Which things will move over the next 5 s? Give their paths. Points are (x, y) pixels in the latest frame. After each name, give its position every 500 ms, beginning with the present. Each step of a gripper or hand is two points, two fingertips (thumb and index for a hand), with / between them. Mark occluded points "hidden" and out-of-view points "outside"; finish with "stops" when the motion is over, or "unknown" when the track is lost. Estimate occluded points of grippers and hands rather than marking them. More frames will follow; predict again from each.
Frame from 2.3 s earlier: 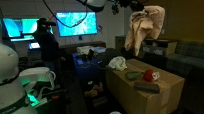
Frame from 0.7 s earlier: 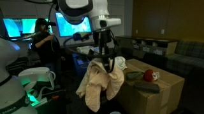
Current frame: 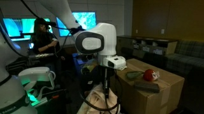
peach cloth: (99, 106) (107, 107) (108, 105) (106, 104) (108, 105) (109, 107) stops
hand (holding controller) on the left: (55, 41)/(57, 42) (57, 44)/(59, 45) (57, 46)/(59, 47) (58, 47)/(60, 48) (58, 47)/(59, 48) (56, 44)/(58, 46) (54, 43)/(56, 44) (54, 45)/(56, 46) (53, 45)/(55, 46) (52, 46)/(54, 47) (54, 48)/(56, 49)
hand (free) on the right: (64, 58)/(64, 60) (64, 58)/(64, 60) (64, 58)/(64, 60) (64, 58)/(64, 60) (64, 58)/(64, 60) (64, 58)/(64, 60) (65, 58)/(65, 60) (64, 58)/(64, 60) (61, 58)/(61, 60) (56, 58)/(57, 60) (57, 58)/(57, 60)
gripper: (107, 97)/(107, 96) (114, 102)/(114, 100) (113, 101)/(113, 99) (109, 98)/(110, 96) (113, 101)/(114, 100) (110, 104)/(113, 97) (103, 96)/(105, 87) (94, 96)/(96, 86) (91, 98)/(92, 88) (83, 96)/(84, 88) (80, 92)/(80, 84)

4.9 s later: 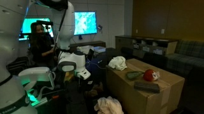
hand (holding controller) on the left: (54, 48)/(55, 49) (55, 48)/(57, 50) (56, 49)/(58, 50) (56, 50)/(58, 51) (56, 50)/(59, 51) (57, 51)/(58, 52) (57, 51)/(59, 53) stops
gripper: (80, 92)/(80, 84) (80, 93)/(79, 85) (82, 93)/(81, 85) (86, 96)/(85, 88) (89, 97)/(88, 89) (92, 99)/(91, 91) (94, 101)/(93, 92) (95, 103)/(95, 94) (95, 104)/(94, 95) (94, 106)/(94, 96) (93, 101)/(92, 92)

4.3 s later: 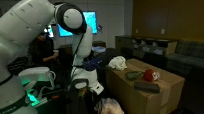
grey rectangular block: hidden hidden hidden hidden hidden hidden hidden hidden (93, 86) (95, 71) (101, 58)
hand (holding controller) on the left: (56, 53)/(58, 54) (57, 53)/(59, 54) (58, 52)/(59, 54) (58, 52)/(60, 53) (57, 50)/(59, 51) (57, 48)/(59, 49) (56, 45)/(58, 46) (54, 39)/(56, 41) (52, 35)/(54, 36) (54, 30)/(56, 31) (63, 29)/(65, 31)
hand (free) on the right: outside outside outside outside outside outside (58, 58)/(58, 60) (59, 58)/(59, 60) (60, 58)/(60, 60) stops
gripper: (95, 105)/(95, 96) (93, 104)/(93, 95) (92, 100)/(92, 91) (93, 101)/(93, 92) (98, 102)/(97, 93) (98, 103)/(97, 97) (96, 102)/(96, 97) (90, 98)/(90, 94) (90, 90)/(90, 86) (92, 74)/(92, 72) (98, 60)/(97, 58)

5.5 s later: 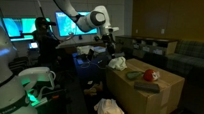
grey rectangular block: (116, 56) (129, 63) (134, 66) (135, 70) stops
hand (holding controller) on the left: (71, 35)/(73, 36) (71, 37)/(74, 38) (72, 36)/(74, 38) (68, 32)/(70, 33) (57, 28)/(59, 29) (52, 34)/(54, 35) (55, 39)/(57, 40) (57, 43)/(59, 44) (61, 47)/(63, 49) (65, 49)/(67, 50) (63, 50)/(65, 51)
gripper: (114, 58)/(112, 57) (128, 66)/(125, 65) (134, 70)/(131, 68) (135, 68)/(131, 64) (129, 63)/(126, 60) (108, 66)/(106, 62) (90, 76)/(88, 71) (84, 81)/(82, 75) (86, 83)/(83, 78) (92, 86)/(89, 81) (96, 90)/(93, 84)

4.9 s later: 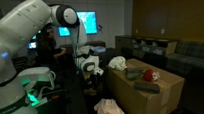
brown plush toy: (94, 89) (94, 89) (94, 90) (93, 90) (91, 88) (87, 82) (92, 70) (99, 61) (110, 55) (121, 54) (131, 58)
hand (holding controller) on the left: (64, 50)/(66, 51) (62, 50)/(64, 51) (61, 50)/(63, 52) (60, 47)/(62, 48) (57, 42)/(59, 44) (56, 35)/(58, 36) (58, 30)/(61, 31) (63, 29)/(65, 30) (71, 31)/(73, 33) (76, 33)/(78, 35) (76, 35)/(79, 36)
gripper: (95, 89)/(92, 83) (96, 92)/(93, 87) (94, 94)/(92, 89) (93, 93)/(92, 91) (90, 90)/(90, 89) (86, 84)/(85, 83) (89, 73)/(88, 72) (99, 61)/(98, 60) (110, 53)/(109, 53) (120, 56)/(119, 56) (131, 61)/(130, 60)

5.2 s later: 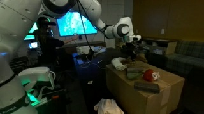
brown plush toy: (135, 59) (137, 63) stops
hand (holding controller) on the left: (76, 35)/(78, 37) (75, 34)/(77, 35) (69, 29)/(71, 30) (63, 27)/(65, 29) (60, 32)/(62, 33) (59, 37)/(61, 38) (60, 42)/(62, 43) (62, 46)/(64, 47) (65, 47)/(67, 48) (66, 47)/(68, 49) (67, 48)/(69, 49)
hand (free) on the right: outside outside (61, 57)/(61, 59) (61, 57)/(61, 59) (60, 57)/(60, 59) (59, 57)/(59, 59) (58, 57)/(58, 59) (57, 57)/(57, 59) outside outside outside
gripper: (133, 62)/(132, 62) (137, 65)/(134, 63) (142, 61)/(136, 58) (137, 52)/(133, 50) (117, 53)/(114, 51) (97, 63)/(97, 61) (87, 69)/(87, 66) (86, 76)/(85, 71) (88, 79)/(86, 75) (88, 81)/(86, 76) (88, 81)/(86, 77)

